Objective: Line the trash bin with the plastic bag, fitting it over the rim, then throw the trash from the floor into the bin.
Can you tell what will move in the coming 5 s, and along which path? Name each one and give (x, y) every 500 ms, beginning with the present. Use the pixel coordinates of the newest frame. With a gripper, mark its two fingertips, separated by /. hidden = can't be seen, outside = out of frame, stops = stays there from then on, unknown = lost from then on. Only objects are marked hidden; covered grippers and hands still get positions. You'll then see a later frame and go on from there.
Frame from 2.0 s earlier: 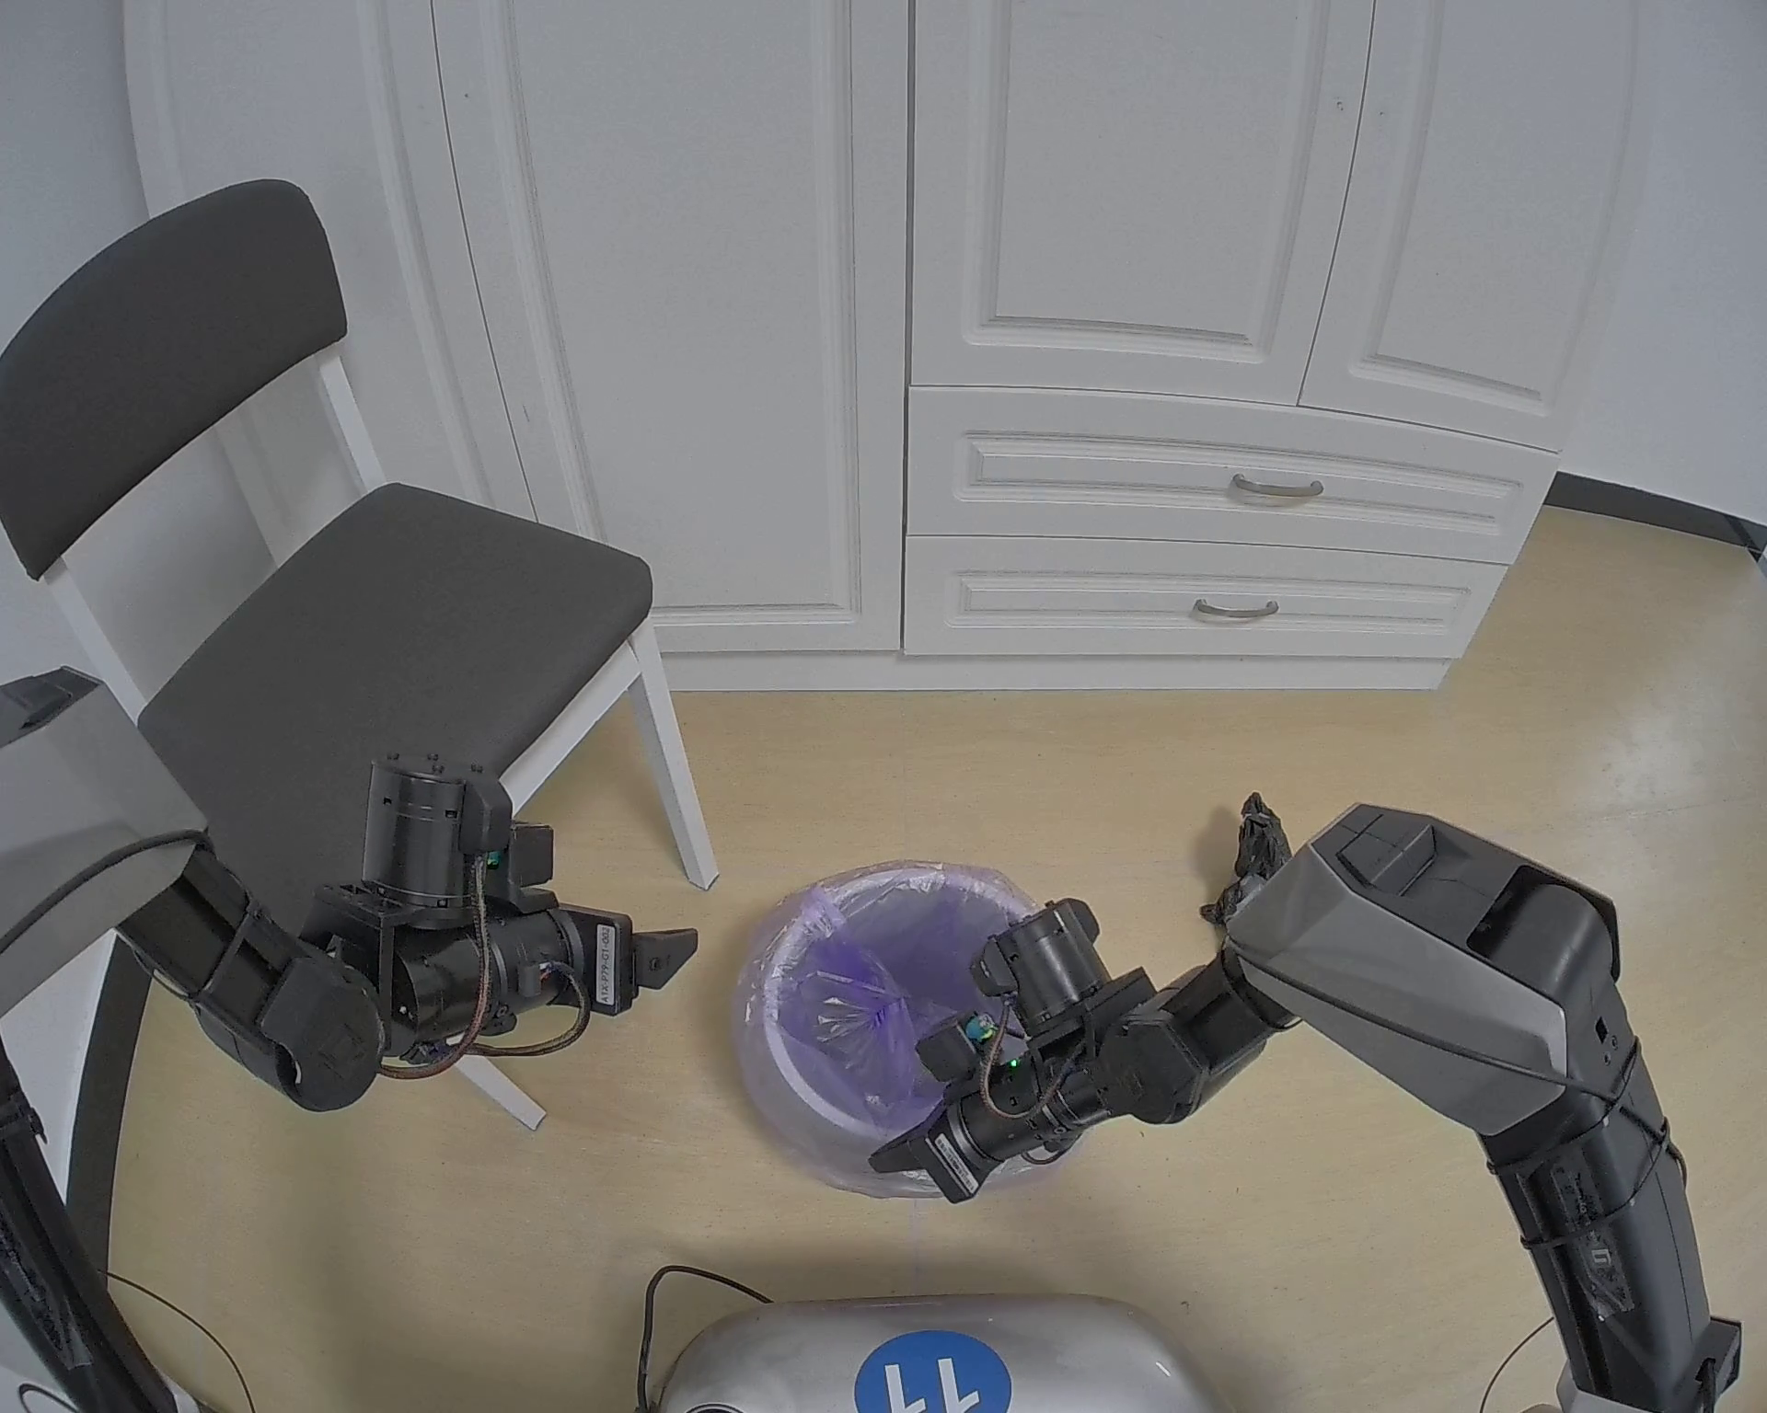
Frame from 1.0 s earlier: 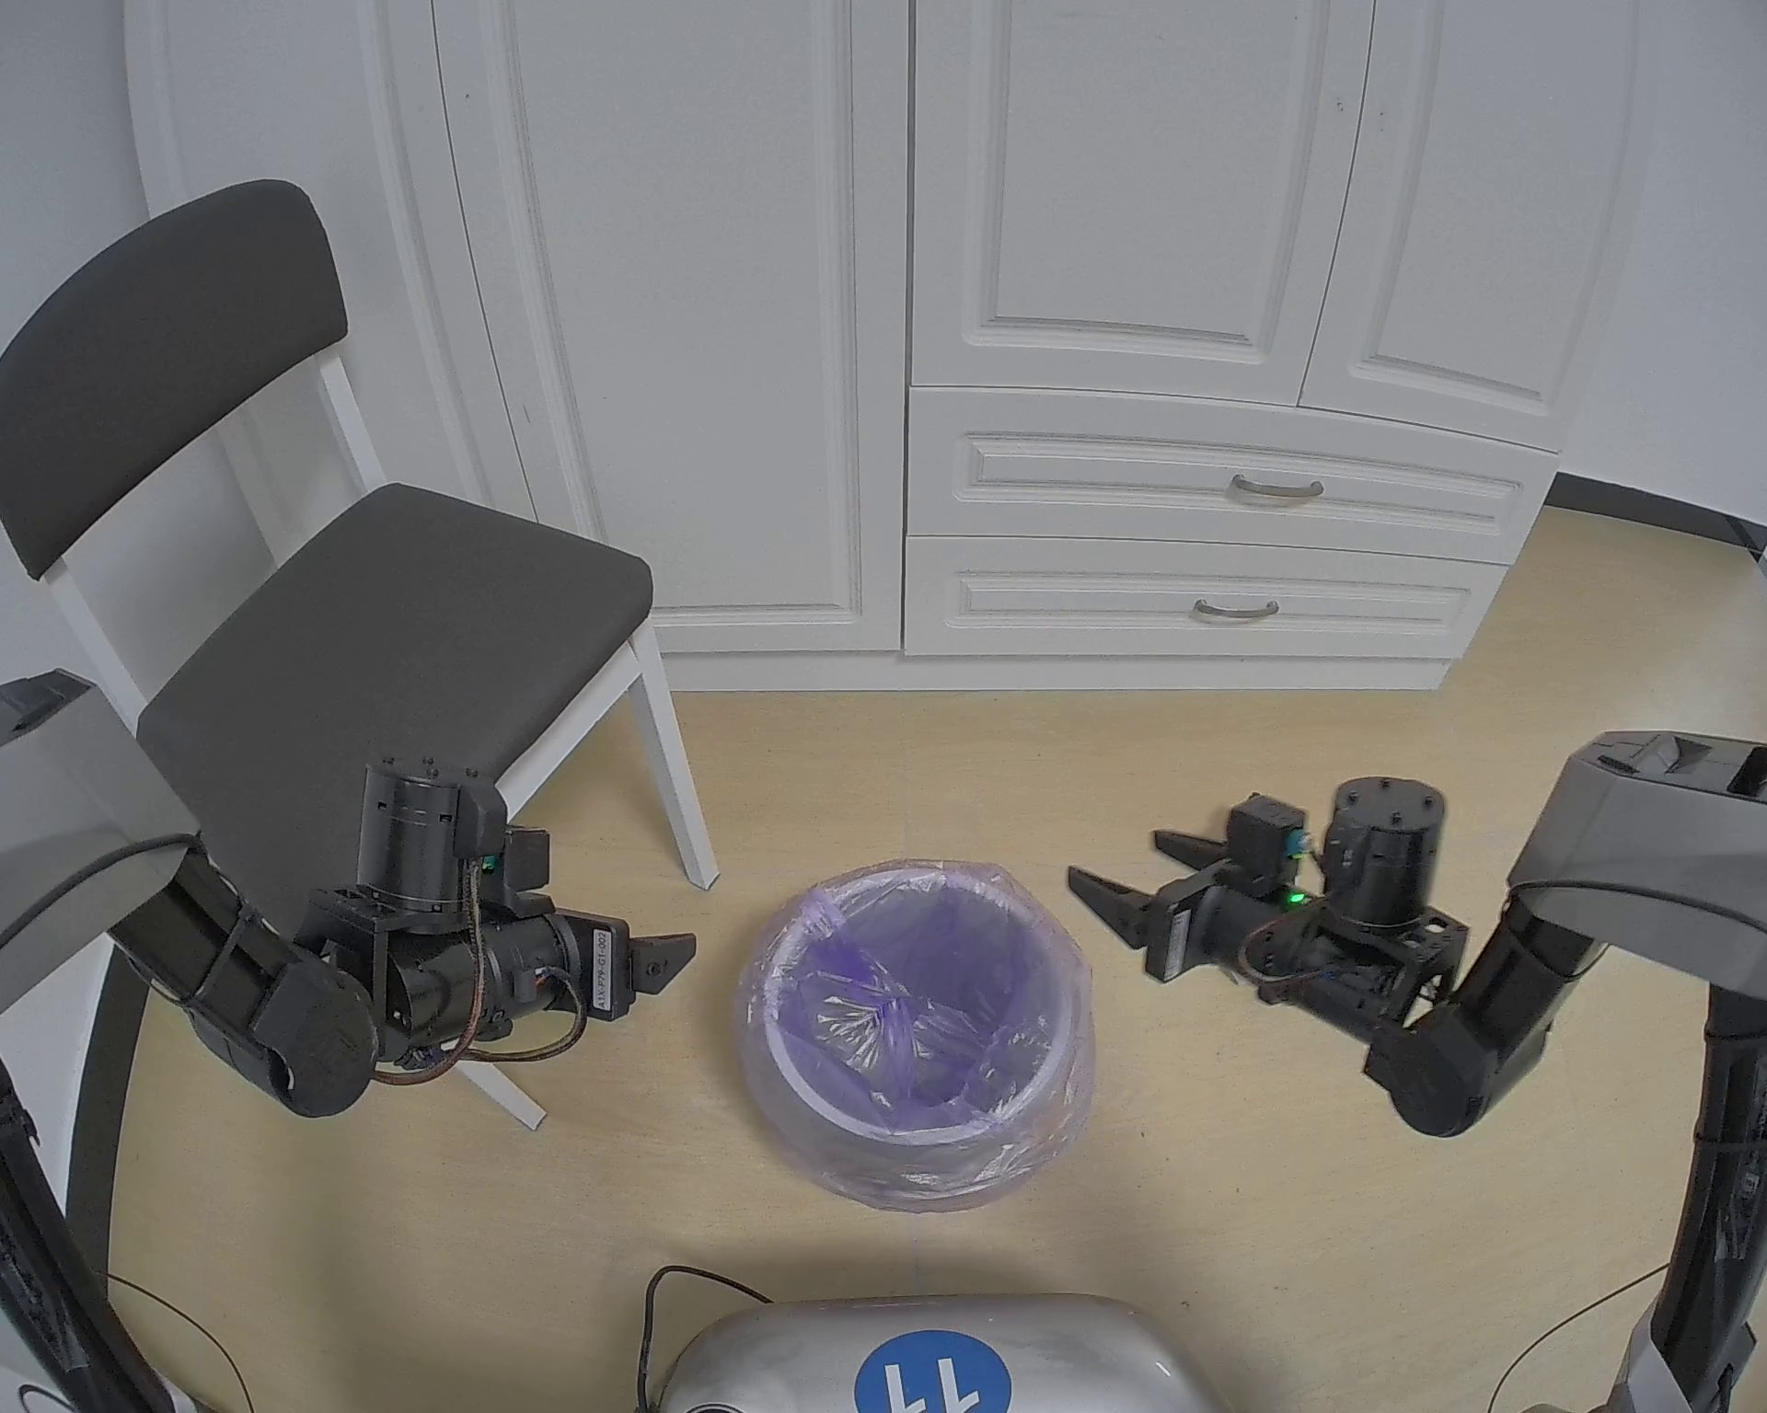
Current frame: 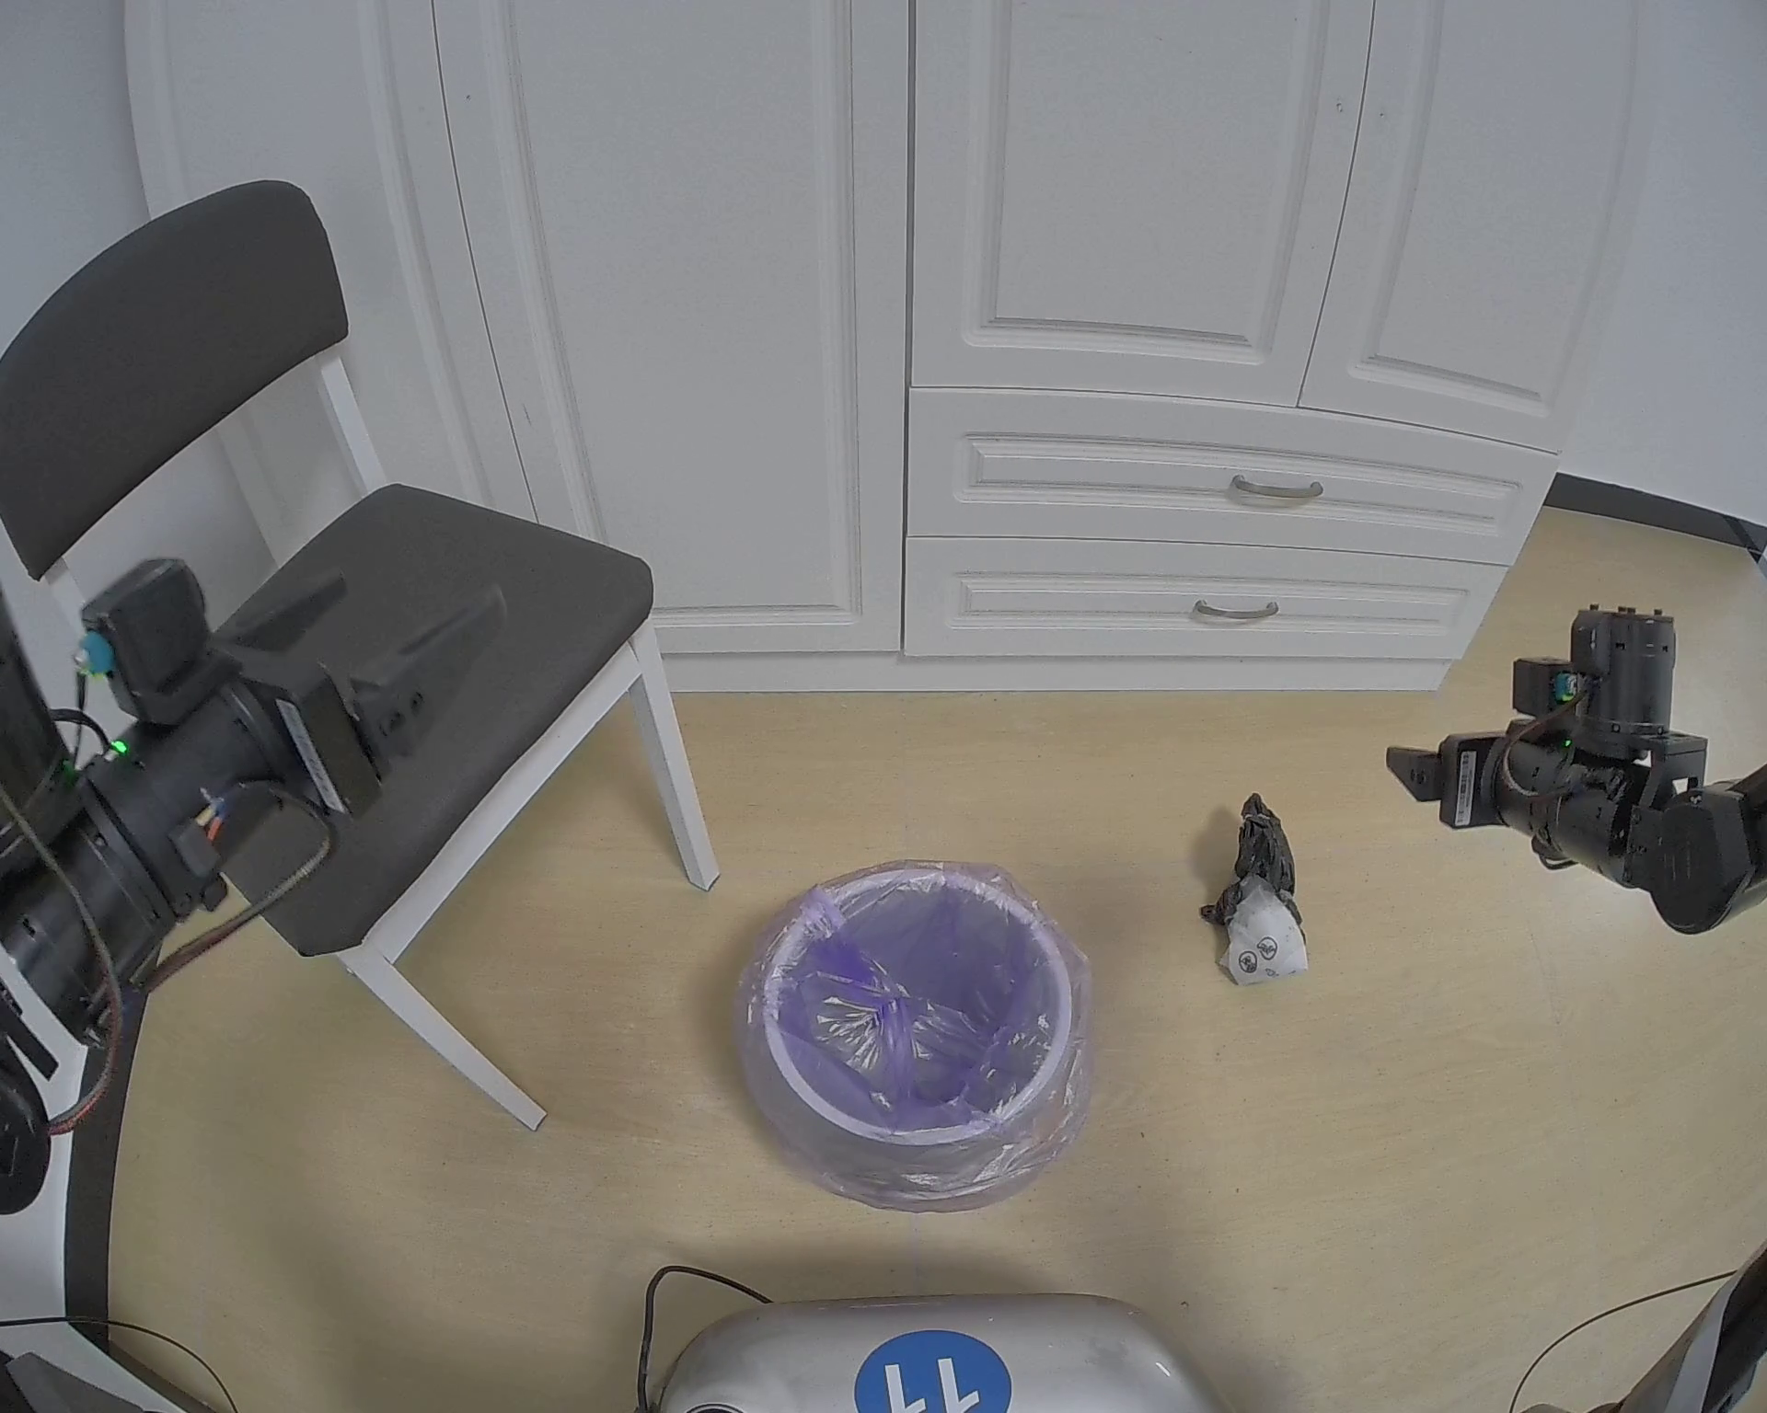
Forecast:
black and white crumpled trash: (1259, 897) (1262, 908) (1266, 924) (1269, 941) (1270, 944) (1270, 944) (1270, 944) (1270, 944) (1273, 957) (1276, 974) (1276, 974)
translucent purple plastic bag: (914, 1035) (914, 1049) (915, 1070) (916, 1091) (917, 1096) (917, 1096) (917, 1096) (917, 1096) (918, 1112) (919, 1132) (919, 1132)
robot's left gripper: (335, 580)/(485, 594) (196, 476)/(337, 469) (197, 489)/(339, 485) (211, 500)/(354, 498) (247, 496)/(398, 509) (238, 499)/(387, 511) (235, 504)/(385, 519) (239, 516)/(390, 534) (256, 509)/(405, 549) stops
robot's right gripper: (1397, 755)/(1508, 747) (1422, 677)/(1536, 675) (1398, 734)/(1504, 732) (1315, 801)/(1403, 808) (1258, 895)/(1334, 906) (1242, 897)/(1316, 906) (1276, 912)/(1282, 913) (1287, 878)/(1291, 879) (1295, 875)/(1318, 877) (1257, 931)/(1333, 932) (1251, 922)/(1326, 924)

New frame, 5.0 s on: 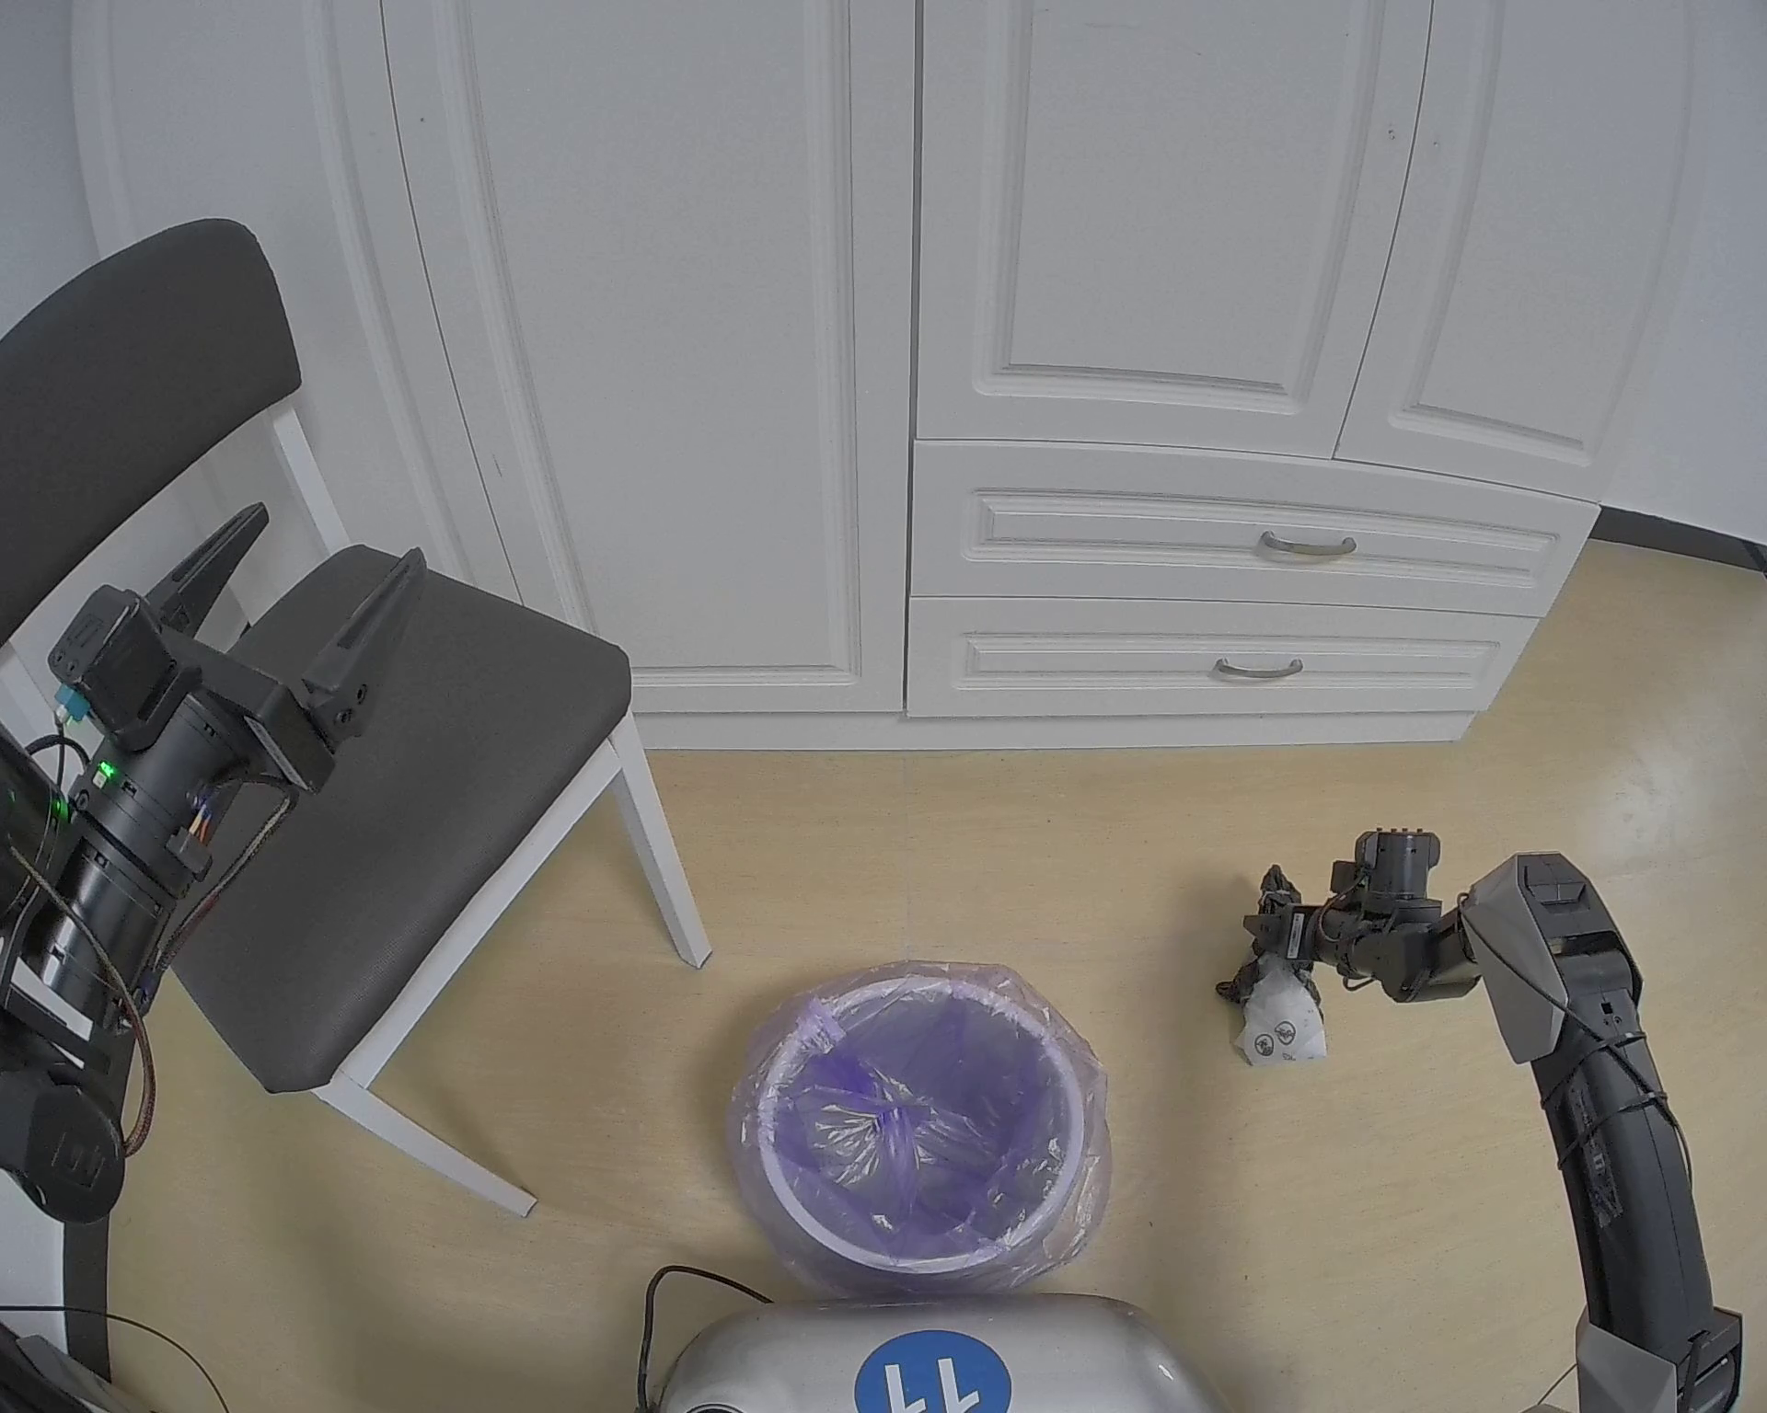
black and white crumpled trash: (1276, 974) (1276, 974) (1270, 941) (1279, 911) (1247, 851) (1190, 776) (1093, 763) (968, 837) (925, 916) (938, 949) (952, 964)
translucent purple plastic bag: (919, 1132) (919, 1132) (919, 1132) (919, 1132) (919, 1132) (918, 1107) (916, 1051) (914, 1021) stops
robot's left gripper: (260, 518)/(410, 561) (250, 517)/(400, 562) (253, 525)/(403, 573) (267, 527)/(421, 584) (274, 530)/(430, 591) (283, 537)/(440, 601) (285, 541)/(443, 607) (281, 539)/(441, 616) stops
robot's right gripper: (1251, 922)/(1326, 924) (1284, 924)/(1291, 924) (1297, 895)/(1301, 895) (1305, 887)/(1309, 887) (1275, 834)/(1280, 833) (1227, 719)/(1232, 718) (1135, 681)/(1140, 679) (991, 795)/(998, 793) (936, 869)/(942, 868) (945, 904)/(951, 903) (962, 987)/(967, 985)

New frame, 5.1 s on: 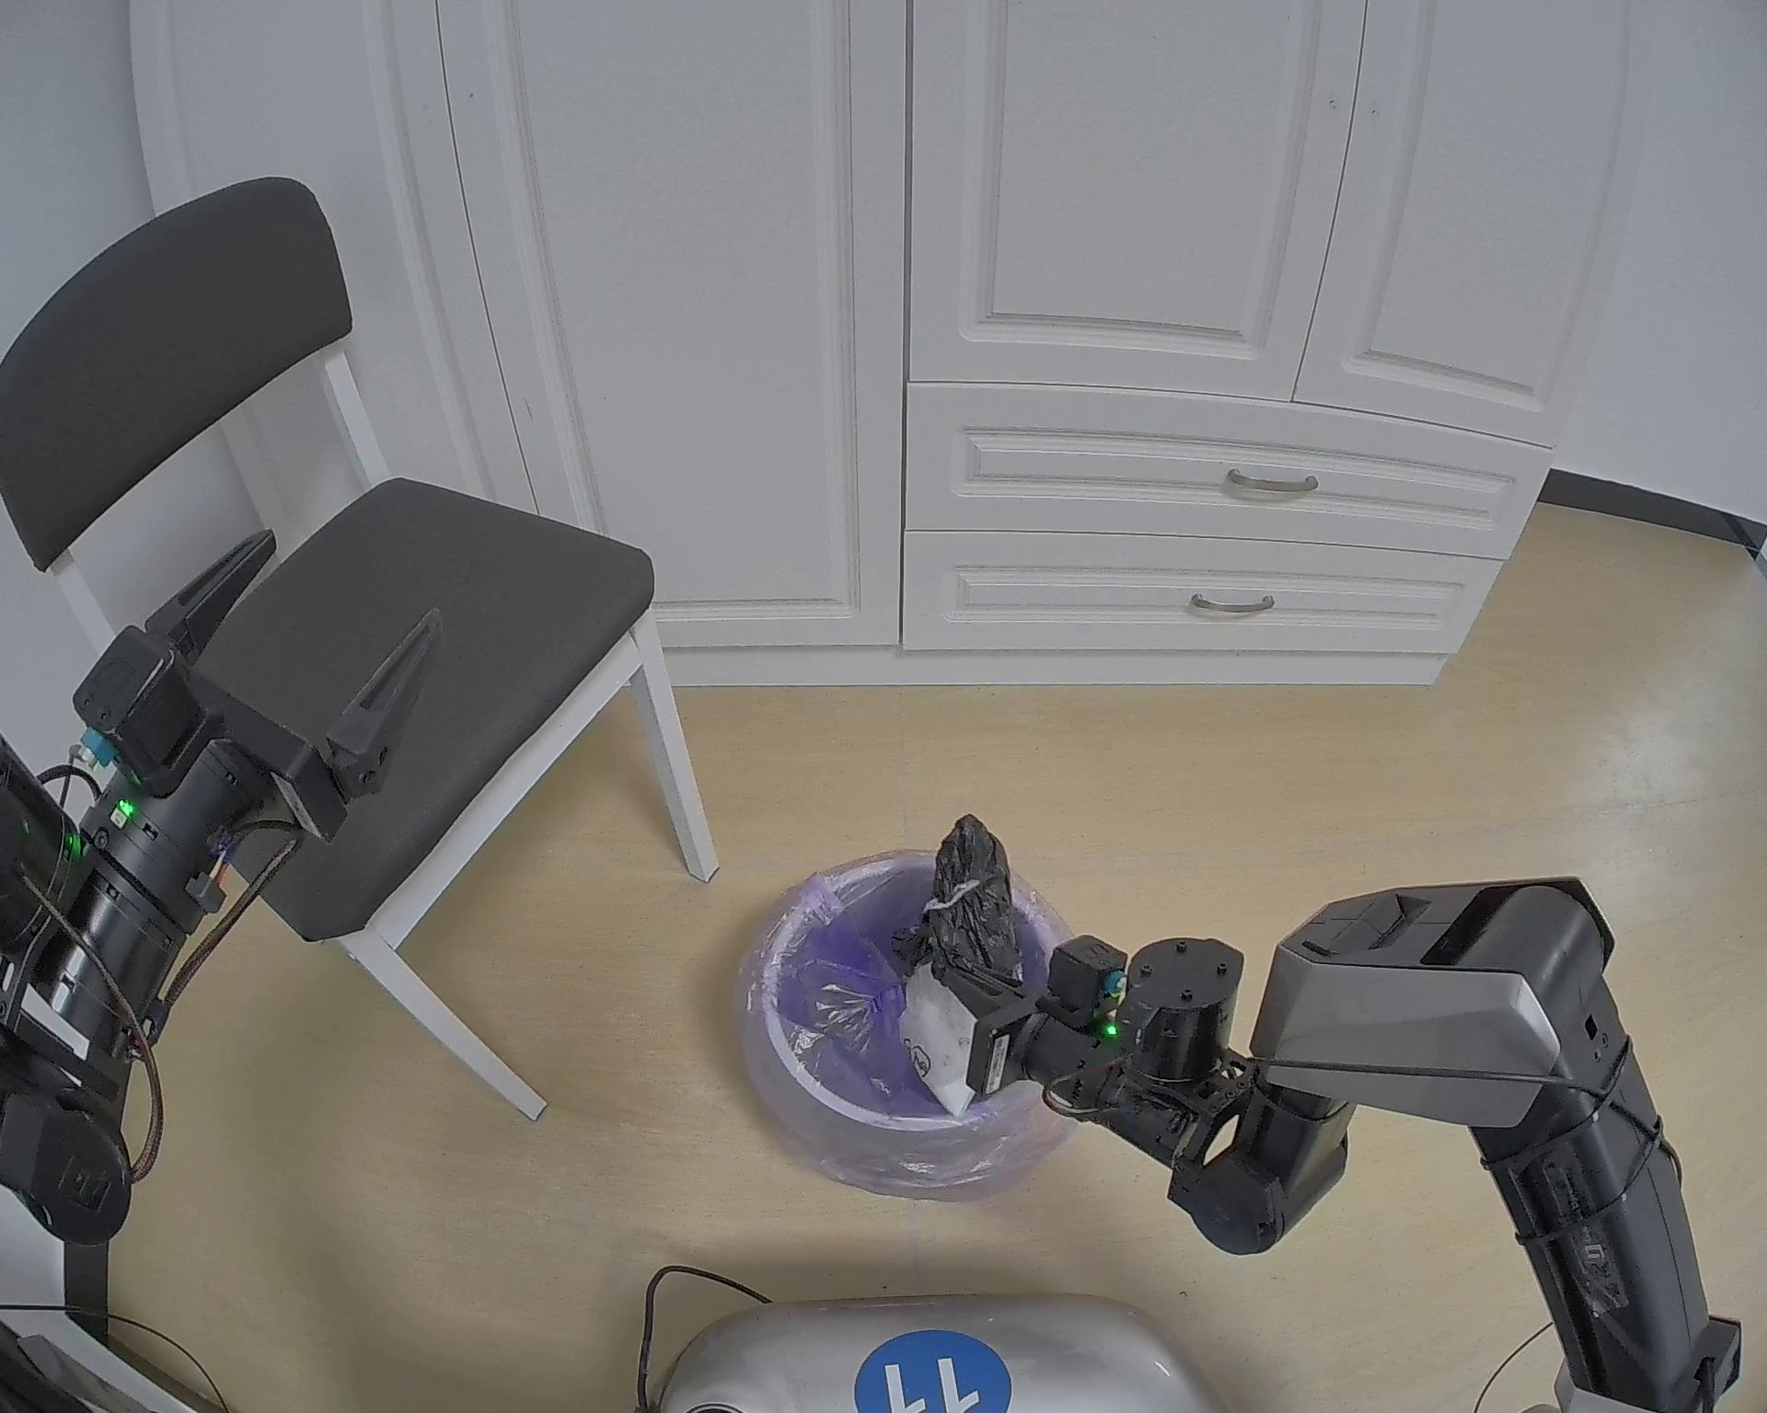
black and white crumpled trash: (955, 966) (864, 977) (859, 1005) (955, 944) (917, 969) (914, 972) (912, 976) stops
robot's left gripper: (269, 544)/(427, 620) (271, 548)/(429, 624) (270, 548)/(428, 625) (274, 548)/(432, 625) (274, 541)/(435, 624) (277, 545)/(437, 627) (280, 546)/(440, 629) (280, 546)/(439, 629) (280, 548)/(438, 630) (288, 557)/(446, 640) (302, 570)/(458, 653)
robot's right gripper: (950, 973)/(955, 971) (880, 987)/(885, 985) (907, 983)/(913, 981) (946, 935)/(951, 933) (926, 956)/(931, 954) (917, 947)/(922, 946) (922, 976)/(927, 974) (916, 993)/(942, 985) (877, 996)/(975, 964) (992, 900)/(1091, 859) (1093, 1006)/(1180, 963)

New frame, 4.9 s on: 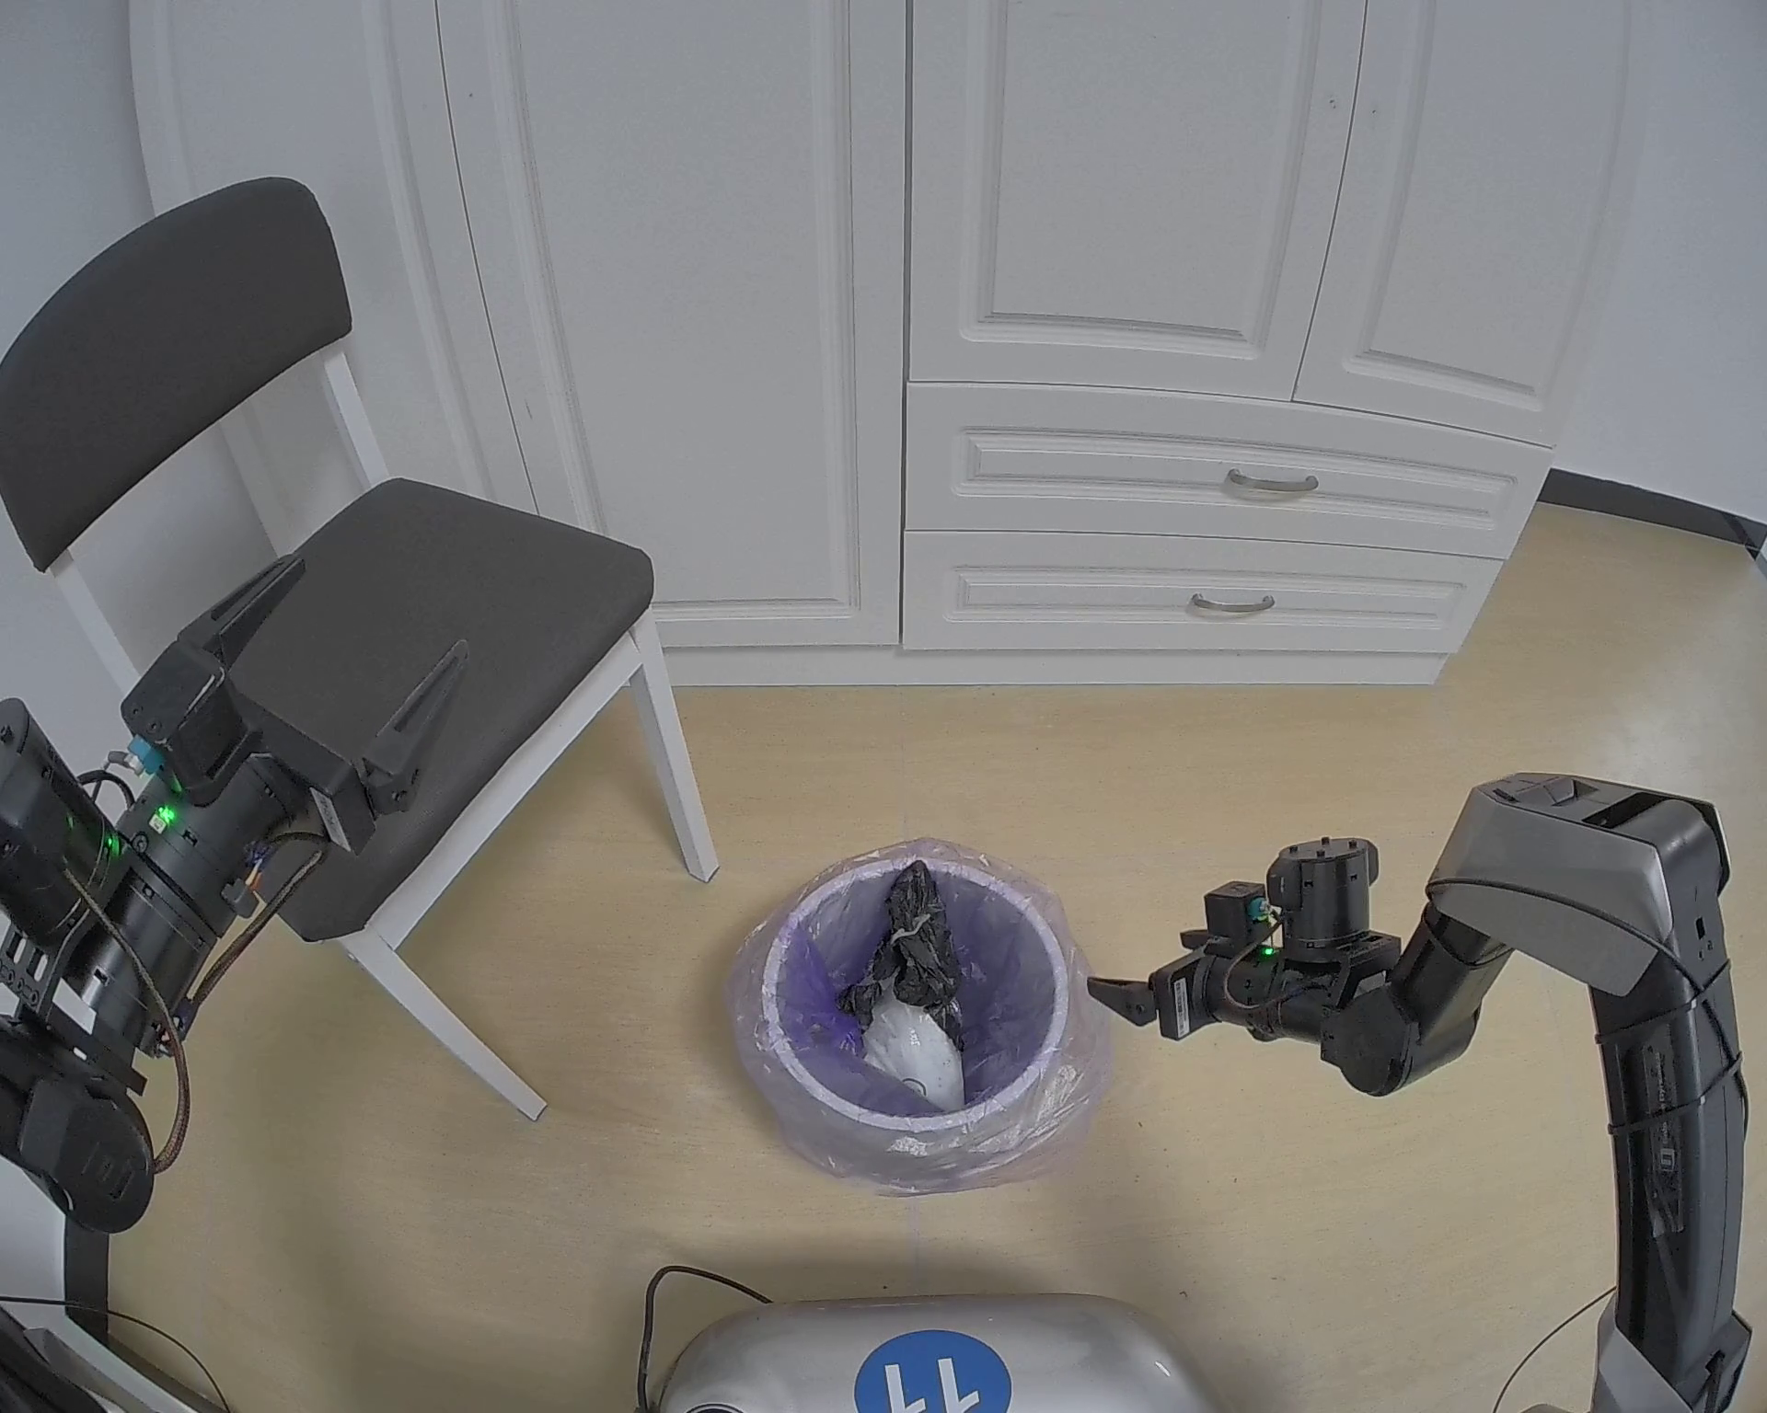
robot's left gripper: (299, 568)/(456, 651) (308, 577)/(463, 660) (324, 596)/(476, 680) (339, 614)/(490, 700) (367, 621)/(517, 698) (326, 639)/(456, 655) (215, 503)/(337, 478) (93, 358)/(207, 294) outside/(5, 204) outside outside
robot's right gripper: (1092, 985)/(1180, 942) (1089, 1044)/(1176, 1013) (1071, 987)/(1162, 976) (1081, 1005)/(1172, 995) (1119, 949)/(1207, 946) (1238, 706)/(1339, 710) (1396, 407)/(1506, 434) (1572, 166)/(1677, 237) (1750, 121)/outside outside outside

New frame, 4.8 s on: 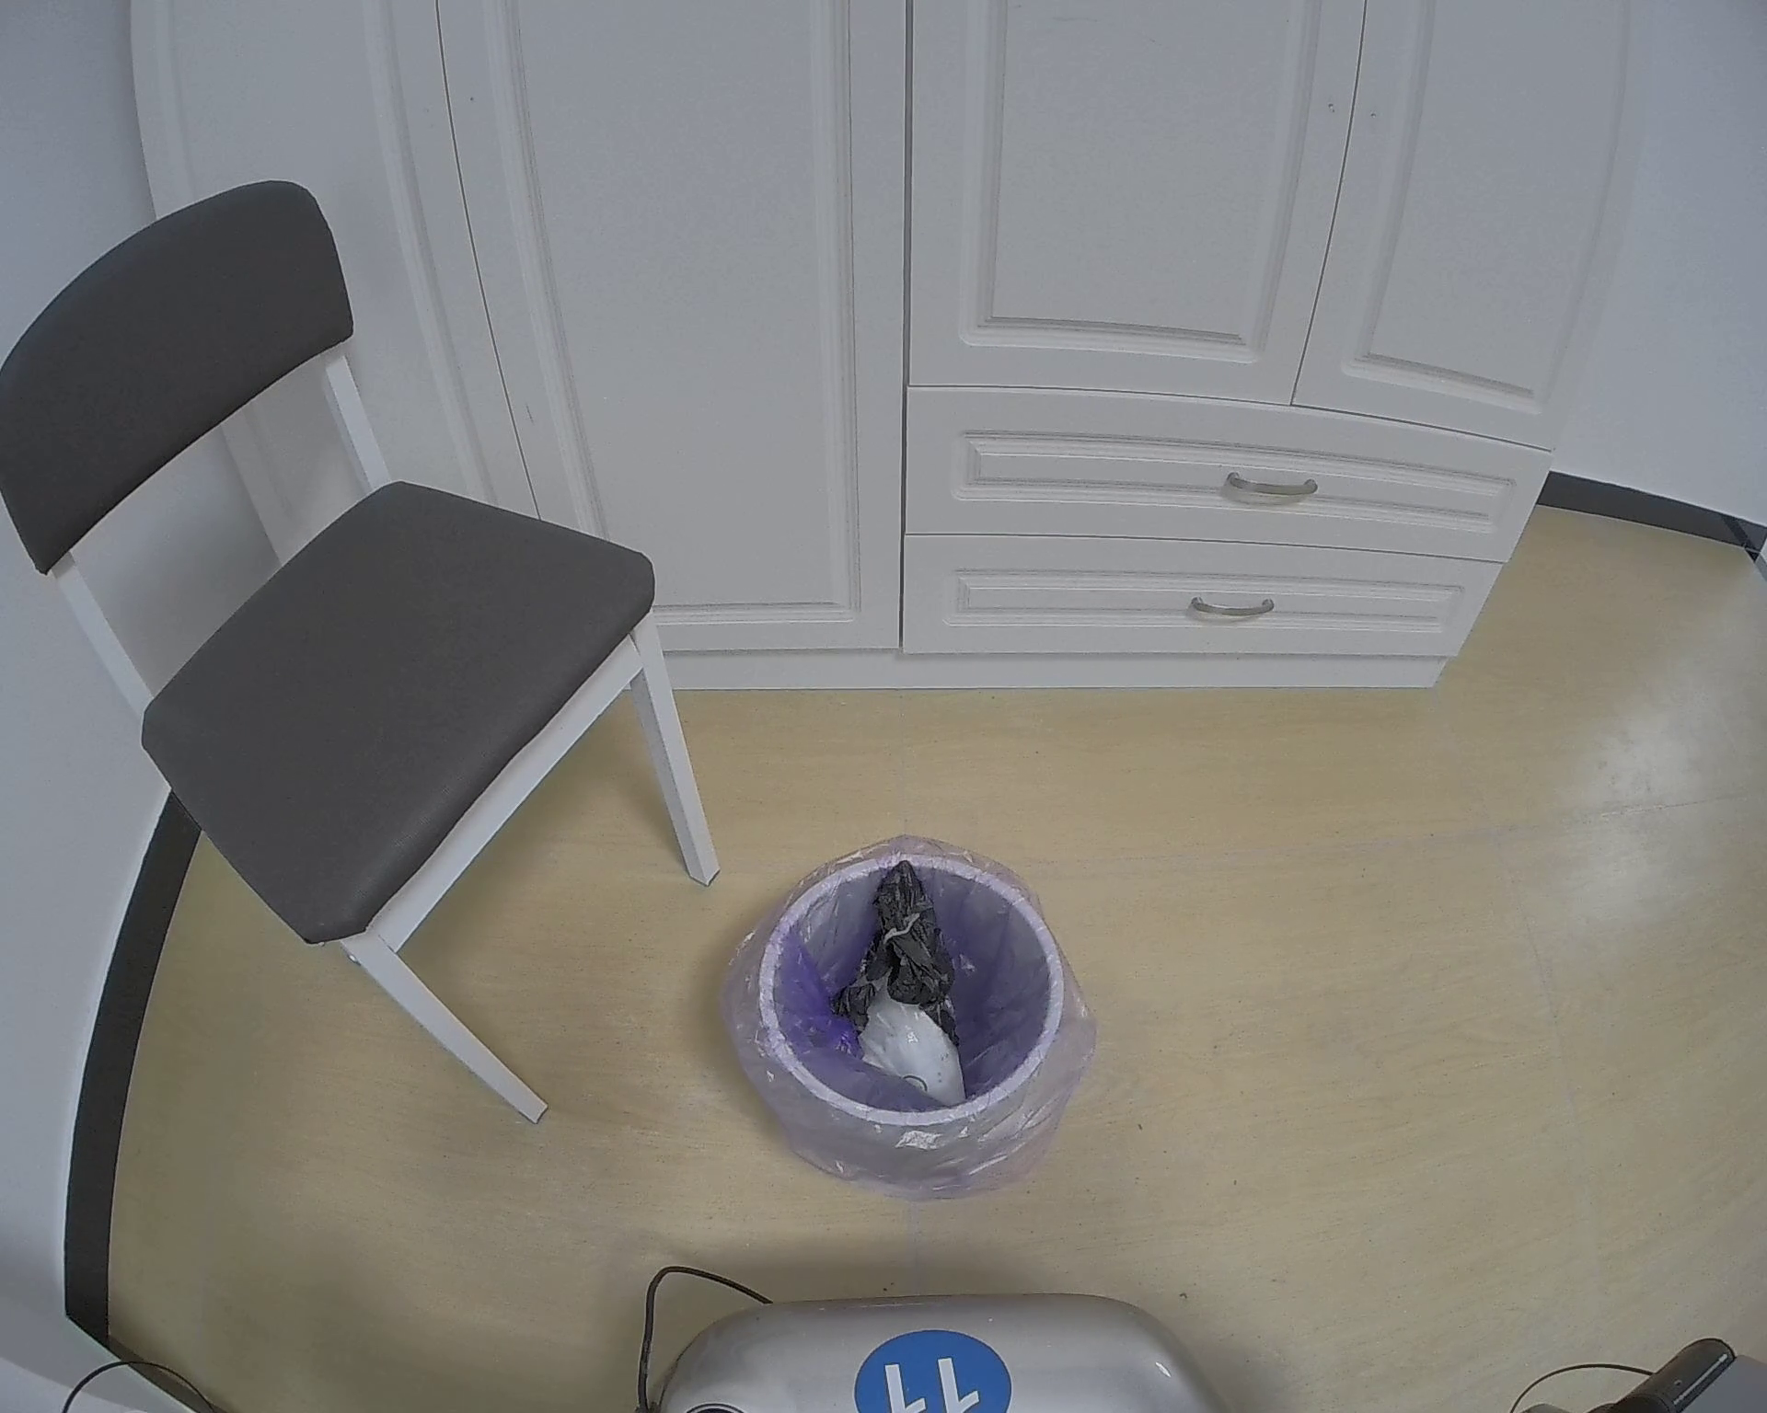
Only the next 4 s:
robot's left gripper: outside outside outside outside outside (26, 1143)/(149, 1209) (83, 1195)/(212, 1260) stops
robot's right gripper: outside outside outside outside outside outside (1671, 1175)/(1765, 1110) (1642, 1205)/(1737, 1142) (1642, 1204)/(1737, 1142)

